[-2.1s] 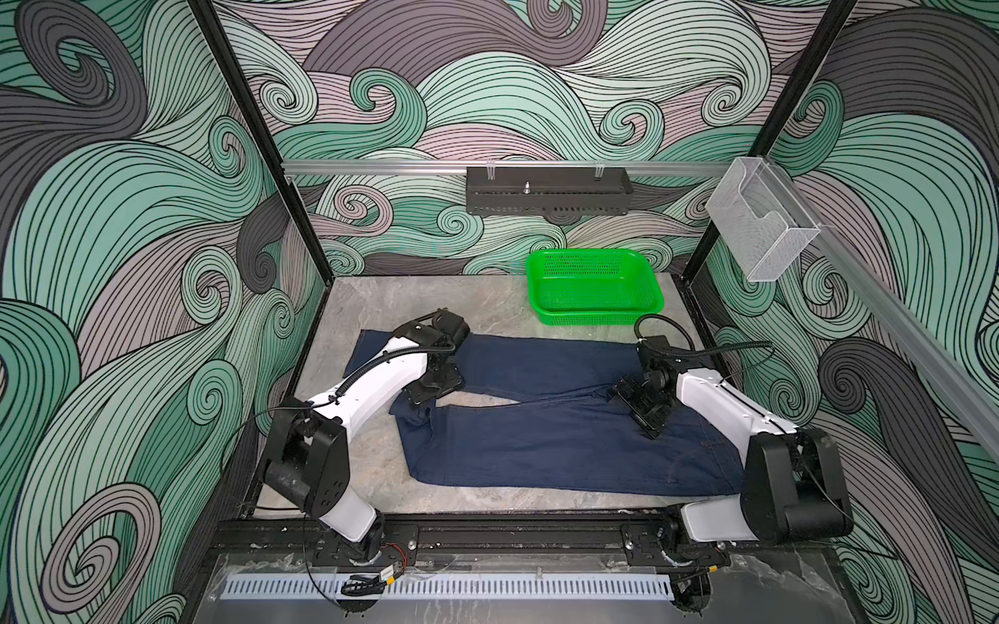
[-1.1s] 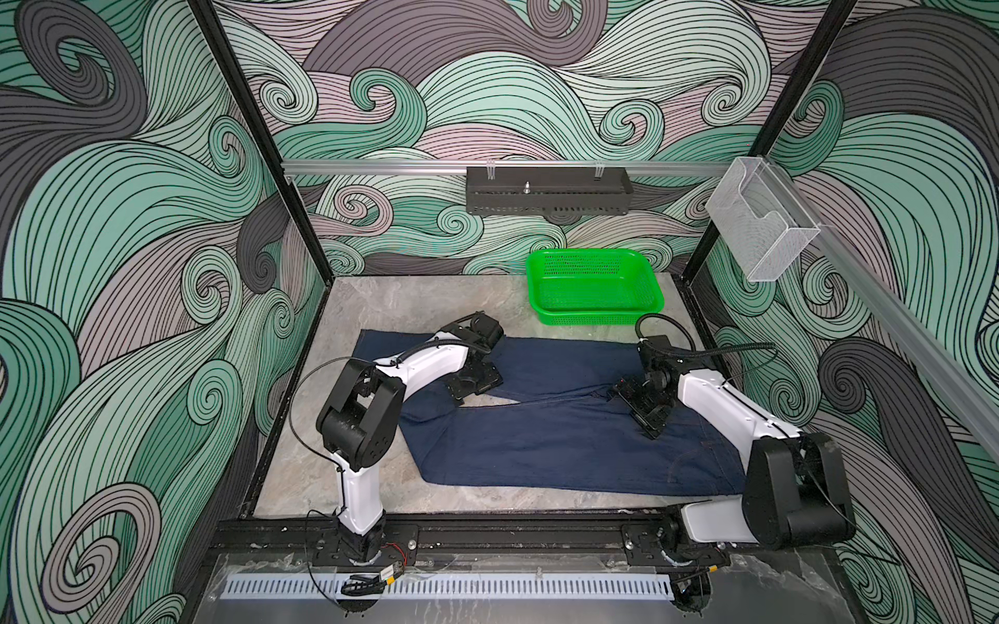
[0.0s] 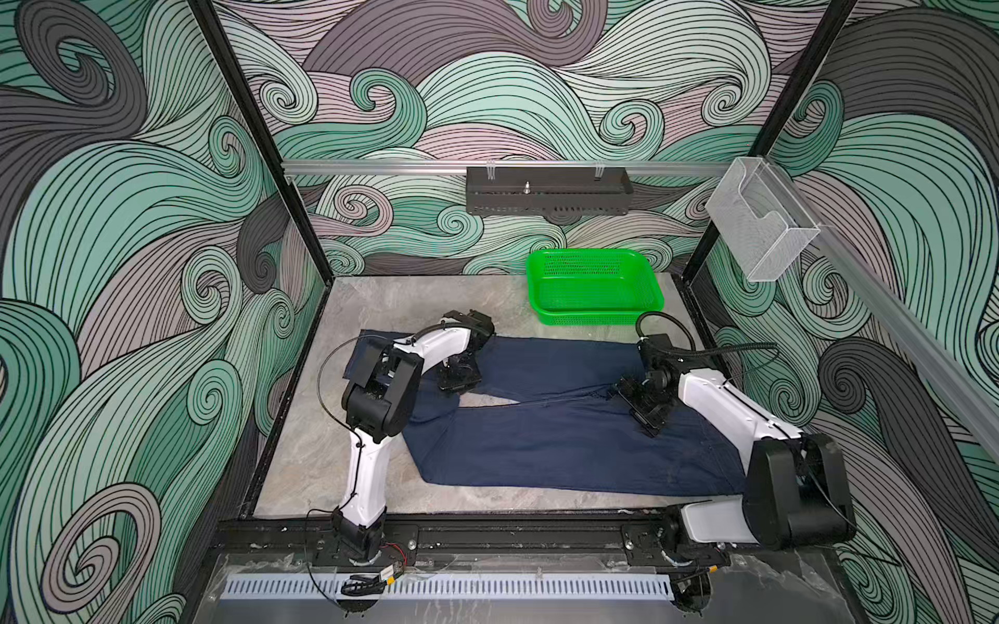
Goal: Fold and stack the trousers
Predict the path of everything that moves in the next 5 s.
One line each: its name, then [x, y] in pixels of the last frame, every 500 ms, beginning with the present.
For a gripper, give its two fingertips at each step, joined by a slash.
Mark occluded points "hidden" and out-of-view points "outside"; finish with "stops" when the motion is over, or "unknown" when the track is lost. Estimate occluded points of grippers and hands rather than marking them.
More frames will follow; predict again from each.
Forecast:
left gripper: [445, 393]/[460, 395] [399, 420]/[411, 421] [353, 446]/[361, 448] [346, 440]/[353, 439] [343, 433]/[350, 429] [338, 423]/[346, 419] [336, 413]/[344, 408] [351, 413]/[366, 403] [364, 422]/[384, 409] [361, 382]/[379, 367] [357, 337]/[375, 320]
right gripper: [613, 390]/[632, 417] [614, 392]/[634, 417] [615, 393]/[635, 418] [617, 394]/[637, 419] [619, 395]/[639, 420] [620, 395]/[641, 420] [621, 397]/[641, 422] [618, 399]/[640, 424] [615, 402]/[637, 427] [634, 380]/[656, 406] [654, 356]/[676, 382]

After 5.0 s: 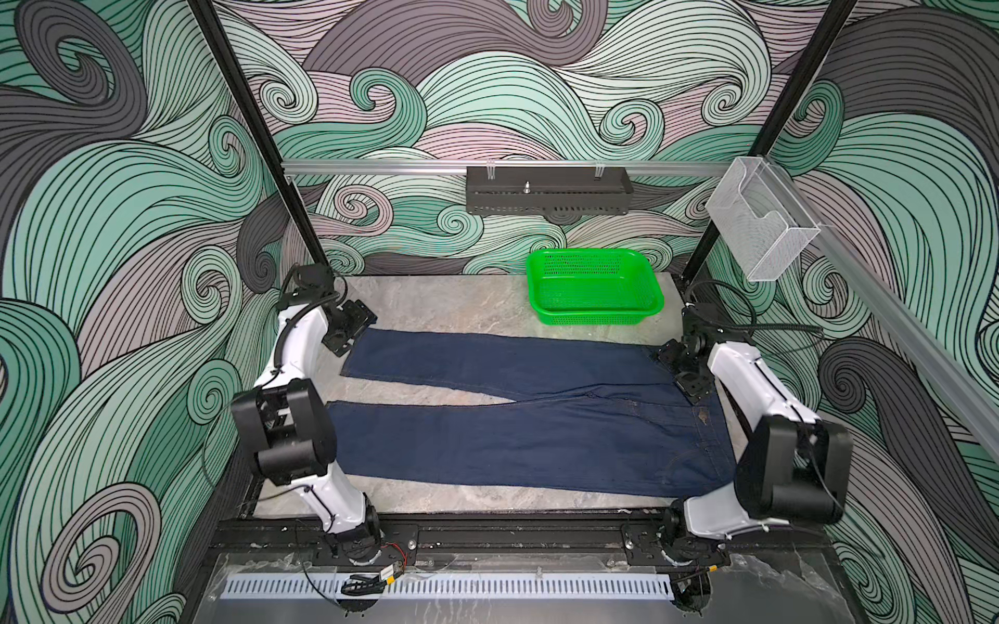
dark blue jeans: [537, 417] [537, 416] [531, 409] stops
left gripper: [357, 337]/[375, 320] [378, 355]/[395, 338] [366, 356]/[382, 340] [354, 347]/[370, 331] [351, 337]/[369, 322] [348, 332]/[367, 317] [363, 338]/[381, 321] [389, 329]/[407, 314] [384, 317]/[402, 301] [368, 306]/[386, 287] [368, 302]/[385, 284]
right gripper: [654, 356]/[676, 382] [649, 351]/[670, 377] [639, 344]/[659, 369] [627, 336]/[646, 358] [640, 334]/[659, 358] [651, 334]/[672, 361] [644, 347]/[667, 376] [643, 350]/[667, 379] [653, 345]/[673, 374] [659, 326]/[672, 355] [672, 321]/[679, 348]

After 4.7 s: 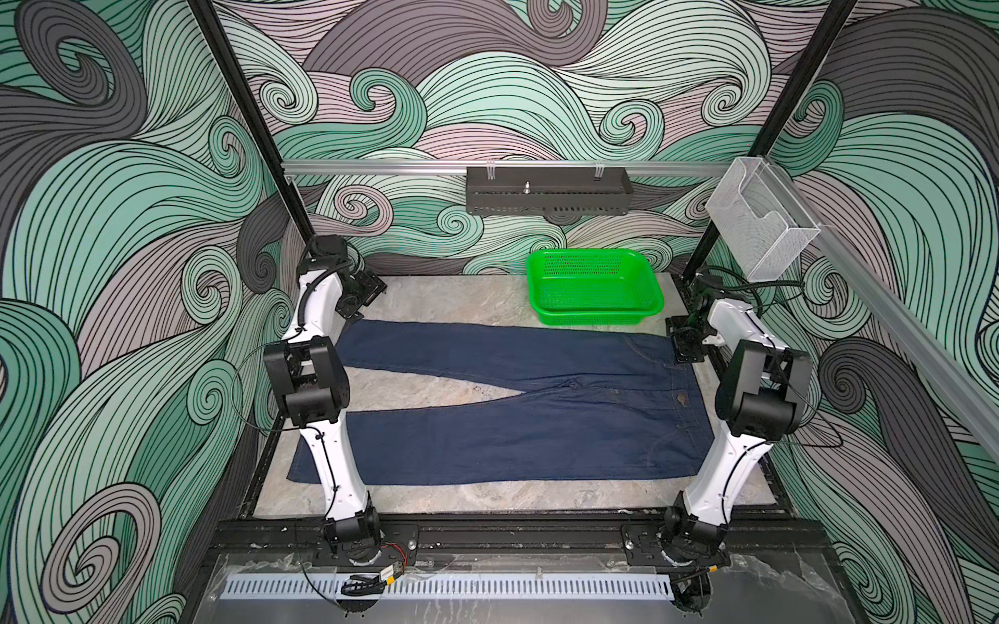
left gripper: [368, 306]/[386, 287] [367, 300]/[384, 281] [370, 300]/[387, 281] [367, 300]/[384, 282] [365, 300]/[382, 282] [362, 300]/[380, 282] [358, 304]/[375, 286] [366, 335]/[381, 319] [363, 356]/[381, 340] [351, 337]/[369, 319] [340, 317]/[354, 299]
right gripper: [667, 324]/[676, 356] [676, 318]/[682, 342] [671, 331]/[677, 345] [673, 337]/[679, 348] [674, 338]/[679, 351] [673, 337]/[678, 347] [675, 350]/[680, 358] [669, 366]/[675, 374] [677, 374]/[682, 383] stops

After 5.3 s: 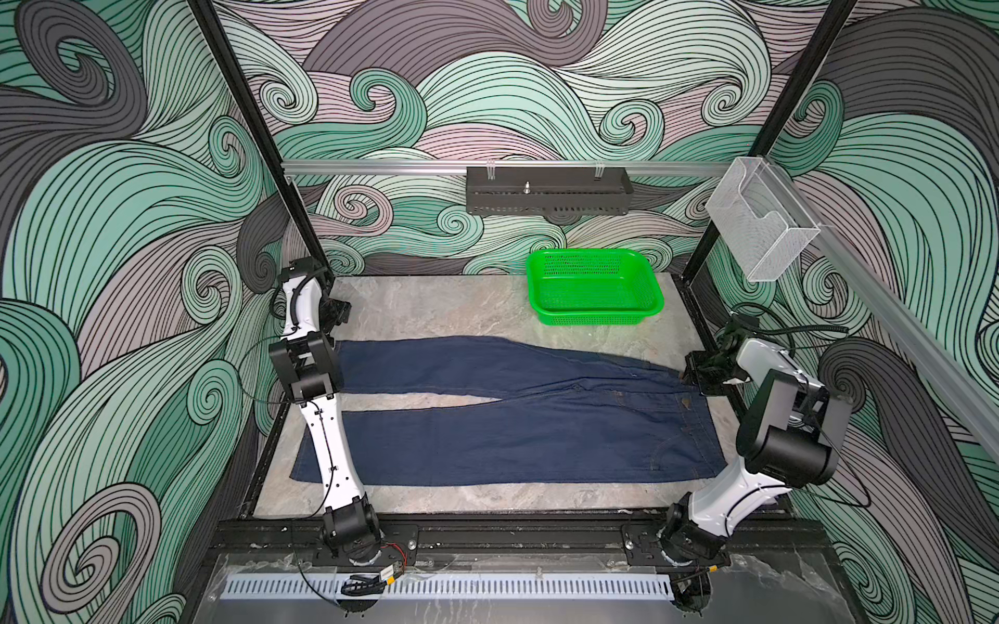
dark blue jeans: [524, 417] [524, 417] [524, 416] [524, 411] [525, 400] [528, 381] [531, 372] [532, 381] [532, 391] [533, 402] [535, 410]
left gripper: [339, 326]/[350, 309] [340, 337]/[349, 325] [339, 342]/[346, 336] [332, 331]/[337, 327] [323, 307]/[326, 303] [329, 286]/[332, 282] [330, 290]/[333, 285] [321, 313]/[324, 309] [312, 335]/[314, 330] [307, 356]/[310, 352] [311, 376]/[313, 371]
right gripper: [682, 374]/[687, 384] [681, 374]/[686, 383] [683, 372]/[688, 381] [692, 362]/[697, 370] [705, 339]/[709, 345] [704, 315]/[709, 321] [711, 306]/[714, 313] [712, 310]/[715, 316] [719, 329]/[722, 335] [729, 348]/[732, 355] [735, 364]/[738, 371]

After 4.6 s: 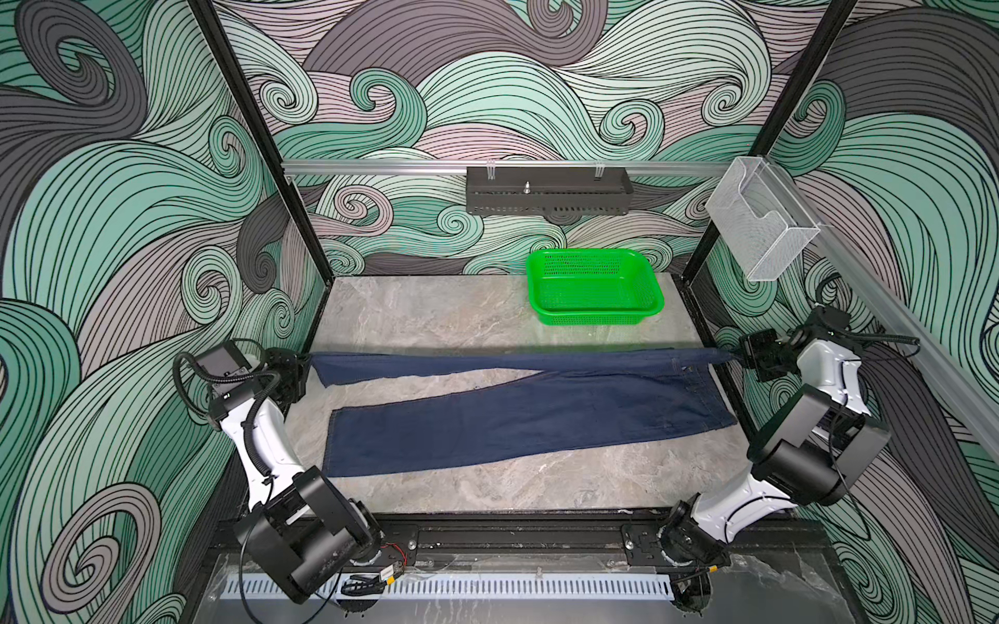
dark blue jeans: [534, 406] [536, 411] [536, 416] [536, 418] [538, 420] stops
left gripper: [307, 360]/[311, 356] [311, 380]/[314, 375] [311, 388]/[313, 384] [308, 393]/[311, 388] [311, 415]/[313, 410] [316, 433]/[317, 429] [317, 450]/[319, 444] [316, 456]/[317, 448] [313, 457]/[311, 439] [320, 452]/[320, 420] [345, 445]/[359, 410]
right gripper: [732, 353]/[735, 359] [736, 367]/[739, 374] [740, 377]/[742, 384] [740, 389]/[741, 396] [737, 408]/[738, 415] [737, 412]/[738, 418] [738, 414]/[739, 421] [738, 415]/[741, 428] [738, 404]/[743, 432] [698, 388]/[710, 424] [602, 385]/[624, 410]

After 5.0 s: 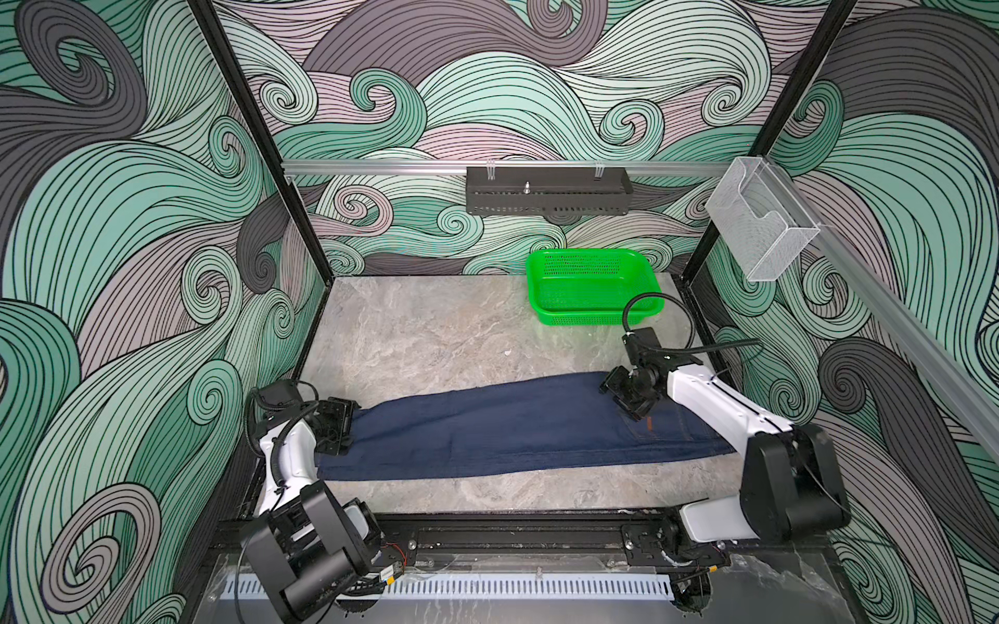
dark blue jeans: [540, 426] [548, 415] [556, 403] stops
left gripper: [345, 445]/[359, 410] [358, 412]/[373, 384] [372, 379]/[387, 358] [370, 370]/[386, 353] [364, 367]/[382, 353] [366, 363]/[385, 349] [368, 362]/[388, 347] [364, 367]/[382, 357] [395, 379]/[405, 374] [459, 397]/[469, 398] [500, 406]/[510, 408]

